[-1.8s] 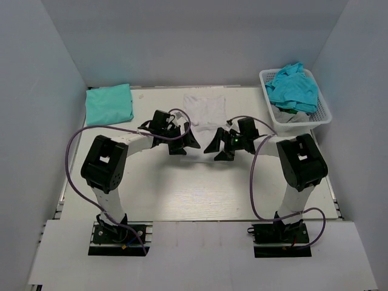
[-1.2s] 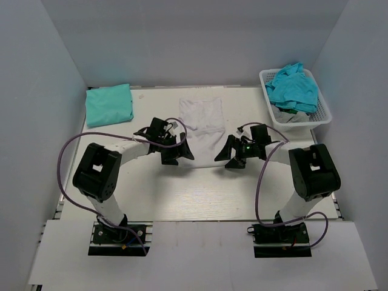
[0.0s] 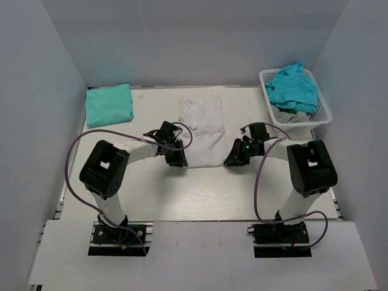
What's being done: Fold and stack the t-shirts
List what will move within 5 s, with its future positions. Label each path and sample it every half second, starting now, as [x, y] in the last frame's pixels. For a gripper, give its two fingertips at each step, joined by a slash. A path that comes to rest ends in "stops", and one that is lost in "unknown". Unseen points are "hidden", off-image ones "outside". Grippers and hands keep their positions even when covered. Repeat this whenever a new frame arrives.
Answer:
white t-shirt: [202, 133] [202, 141] [204, 164] [203, 175] [201, 171] [201, 159] [199, 153] [198, 151] [197, 151] [195, 151] [194, 150]
robot's left gripper: [183, 166]/[187, 165] [181, 171]/[181, 171] [178, 181]/[178, 181] [179, 168]/[179, 168] [179, 149]/[179, 149] [182, 137]/[182, 137] [177, 135]/[182, 133] [171, 127]/[186, 119] [185, 129]/[199, 122] [178, 138]/[193, 131] [178, 133]/[193, 126]
robot's right gripper: [224, 163]/[226, 165] [228, 169]/[228, 169] [235, 185]/[235, 185] [234, 181]/[234, 181] [232, 161]/[232, 161] [229, 146]/[229, 146] [222, 134]/[224, 137] [219, 119]/[227, 126] [211, 124]/[219, 131] [209, 128]/[216, 136] [203, 136]/[210, 140]

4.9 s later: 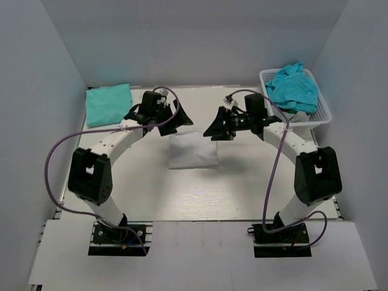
white t-shirt: [193, 150] [195, 150] [197, 150] [198, 150] [198, 150] [198, 149] [192, 144] [171, 129] [143, 100] [126, 95] [117, 100]
robot's left gripper: [178, 131]/[193, 123] [178, 162]/[192, 153] [171, 164]/[186, 155] [167, 140]/[184, 135] [169, 157]/[186, 153] [180, 152]/[185, 151] [175, 139]/[175, 139] [157, 115]/[157, 115] [138, 86]/[138, 86] [117, 84]/[117, 84] [103, 89]/[103, 89]
robot's right gripper: [204, 134]/[211, 138] [202, 155]/[209, 163] [208, 156]/[217, 162] [213, 140]/[223, 141] [217, 139]/[229, 139] [221, 143]/[234, 144] [225, 143]/[237, 143] [225, 143]/[237, 144] [220, 140]/[231, 144] [220, 138]/[231, 142] [219, 134]/[230, 138]

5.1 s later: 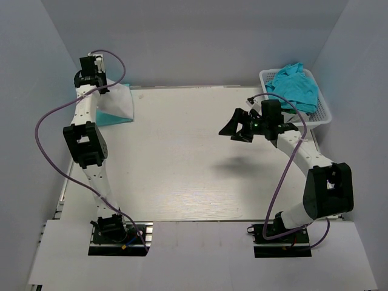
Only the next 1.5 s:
white t-shirt: [115, 101] [107, 106] stops
robot's left gripper: [102, 91]/[102, 91] [83, 97]/[101, 94] [109, 103]/[127, 98] [159, 145]/[176, 143]
robot's right gripper: [219, 133]/[231, 137] [219, 130]/[230, 135] [224, 135]/[236, 138] [233, 167]/[247, 168]

